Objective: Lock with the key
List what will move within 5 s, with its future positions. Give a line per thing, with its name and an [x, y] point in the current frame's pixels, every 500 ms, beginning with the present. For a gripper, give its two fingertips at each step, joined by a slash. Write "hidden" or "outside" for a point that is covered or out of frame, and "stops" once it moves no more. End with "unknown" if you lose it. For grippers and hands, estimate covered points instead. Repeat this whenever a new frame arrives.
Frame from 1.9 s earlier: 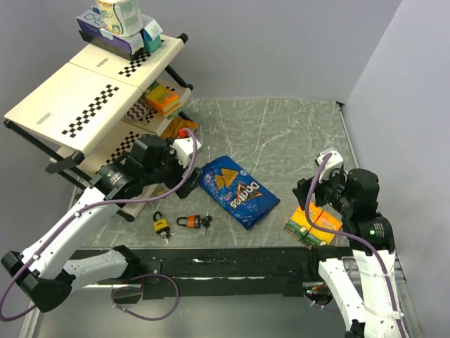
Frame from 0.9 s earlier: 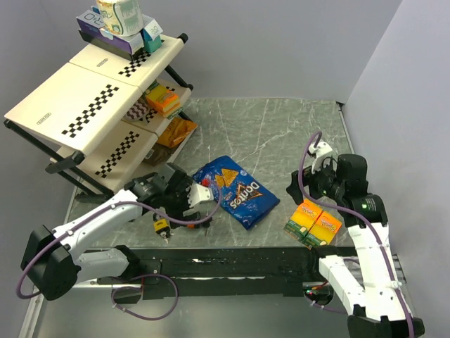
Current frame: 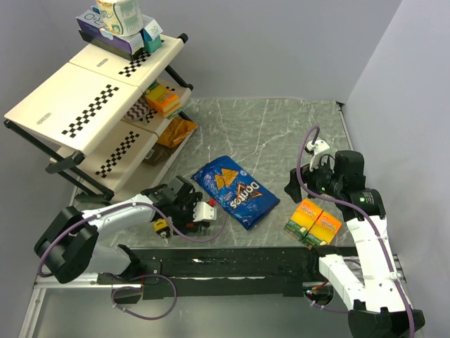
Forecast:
orange padlock: [189, 222] hidden hidden hidden hidden hidden hidden hidden [243, 188] [253, 189] [252, 197]
robot's left gripper: [191, 208]/[190, 230] [193, 215]/[192, 229] [201, 207]/[200, 218] [219, 193]/[218, 205] [228, 198]/[226, 211] [230, 199]/[228, 211] [231, 195]/[230, 207] [231, 193]/[230, 205] [220, 177]/[220, 206] [218, 175]/[220, 202] [229, 190]/[228, 211]
robot's right gripper: [285, 189]/[306, 178] [283, 190]/[303, 180] [274, 190]/[292, 183] [260, 186]/[273, 180] [239, 191]/[246, 188] [230, 196]/[234, 195] [229, 203]/[231, 203] [229, 202]/[230, 202] [237, 195]/[238, 195] [251, 195]/[251, 188] [251, 205]/[251, 196]

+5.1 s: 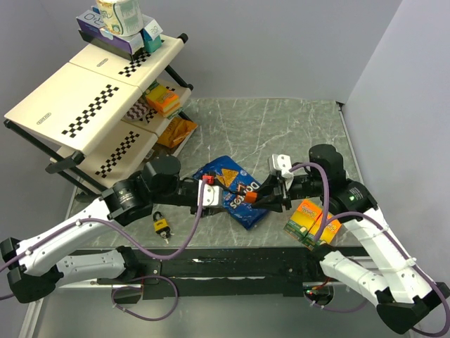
orange padlock: [252, 198] [251, 200] [252, 202] [252, 203] [251, 205] [250, 209] [250, 200] stops
robot's left gripper: [230, 191]/[229, 209] [233, 191]/[233, 206] [236, 200]/[236, 204] [236, 198]/[236, 206] [237, 202]/[237, 203] [233, 208]/[233, 209] [234, 202]/[234, 202] [235, 203]/[235, 203] [236, 203]/[236, 203] [237, 205]/[237, 206] [240, 206]/[240, 207]
robot's right gripper: [251, 205]/[250, 196] [250, 208]/[249, 199] [250, 209]/[250, 200] [251, 210]/[250, 200] [251, 210]/[250, 201] [254, 223]/[252, 193] [250, 212]/[249, 198] [248, 210]/[248, 201] stops

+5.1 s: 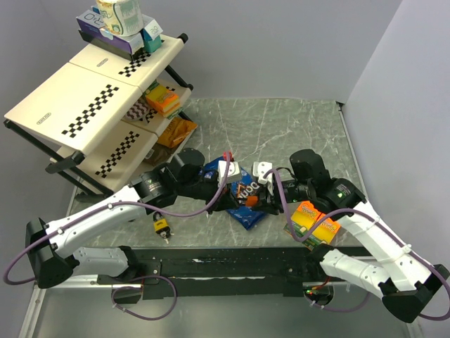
orange padlock: [252, 201] [252, 203] [250, 206] [250, 208] [245, 206] [237, 204] [236, 204] [236, 202] [233, 198] [225, 197] [227, 195]
black-headed keys: hidden hidden hidden hidden hidden [253, 204] [252, 204] [251, 202] [253, 197] [266, 195] [297, 153]
robot's left gripper: [240, 207]/[240, 207] [241, 208]/[241, 208] [241, 211]/[241, 211] [243, 214]/[243, 214] [236, 206]/[236, 206] [228, 207]/[228, 207] [228, 207]/[228, 207] [227, 205]/[227, 206] [226, 199]/[226, 199] [216, 200]/[216, 200] [219, 199]/[219, 199]
robot's right gripper: [250, 208]/[251, 200] [250, 210]/[251, 201] [246, 214]/[246, 207] [245, 216]/[245, 209] [245, 219]/[245, 197] [250, 208]/[252, 187] [252, 209]/[252, 195] [251, 203]/[251, 203] [254, 195]/[254, 194] [271, 196]/[271, 195] [296, 156]/[297, 155]

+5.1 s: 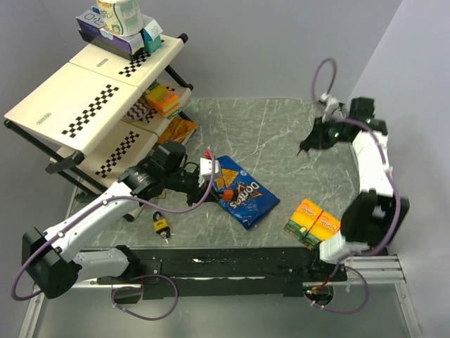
orange padlock: [228, 195] [230, 192] [231, 192] [232, 191] [235, 191] [239, 191] [240, 192] hidden hidden hidden hidden
black-headed keys: [301, 149] [322, 133] [322, 135] [321, 137] [320, 139] [320, 139] [320, 139] [320, 139] [320, 139] hidden [320, 139]
robot's left gripper: [219, 199]/[219, 199] [222, 196]/[222, 196] [223, 196]/[223, 196] [223, 196]/[223, 197] [227, 191]/[227, 192] [230, 198]/[230, 198] [232, 198]/[232, 198] [232, 196]/[232, 196] [229, 195]/[232, 197] [218, 180]/[222, 191] [211, 159]/[219, 181]
robot's right gripper: [303, 145]/[304, 145] [324, 129]/[325, 129] [323, 130]/[324, 130] [318, 130]/[328, 133] [311, 126]/[328, 123] [269, 173]/[279, 148] [243, 206]/[245, 178] [238, 197]/[239, 178] [237, 196]/[238, 181] [277, 154]/[286, 145] [300, 139]/[310, 138]

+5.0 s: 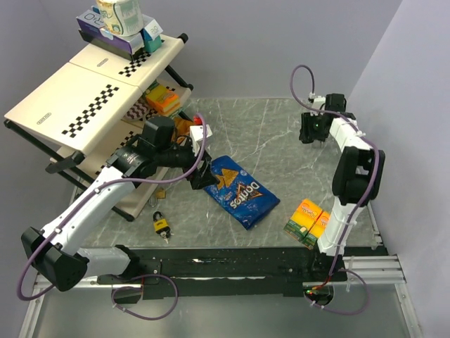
robot's left gripper: [211, 159]/[219, 181] [209, 161]/[218, 182] [208, 164]/[217, 185] [203, 172]/[211, 192] [183, 193]/[182, 217] [167, 217]/[155, 240] [170, 214]/[156, 235] [183, 208]/[178, 220] [190, 197]/[189, 210] [204, 185]/[205, 199] [209, 180]/[212, 193]
robot's right gripper: [300, 139]/[310, 138] [299, 137]/[309, 137] [299, 140]/[309, 141] [294, 135]/[310, 137] [283, 109]/[303, 105] [276, 143]/[294, 141] [275, 142]/[293, 141] [275, 142]/[293, 141] [259, 157]/[274, 158] [225, 171]/[235, 176] [213, 175]/[221, 180]

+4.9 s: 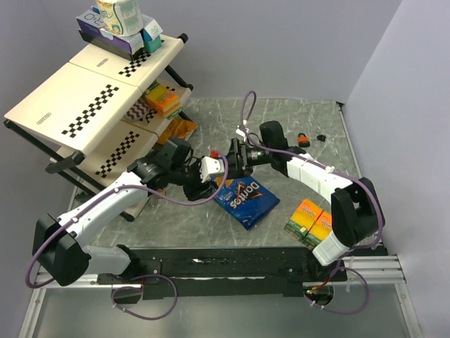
yellow padlock with key: hidden hidden hidden [221, 175] [232, 177] [238, 184] [240, 189] [240, 192] [240, 192] [240, 195] [240, 199]
robot's left gripper: [207, 181]/[210, 195] [212, 176]/[216, 189] [214, 170]/[219, 183] [206, 166]/[213, 186] [207, 175]/[210, 193] [217, 182]/[218, 196] [225, 192]/[225, 198] [226, 196]/[226, 201] [226, 198]/[226, 198] [228, 202]/[228, 203] [230, 206]/[230, 207]
robot's right gripper: [215, 173]/[224, 177] [208, 175]/[216, 180] [208, 177]/[211, 179] [216, 178]/[219, 180] [230, 181]/[231, 177] [237, 192]/[236, 185] [238, 198]/[236, 189] [238, 200]/[236, 191] [237, 201]/[235, 192] [238, 203]/[236, 195] [237, 207]/[235, 199]

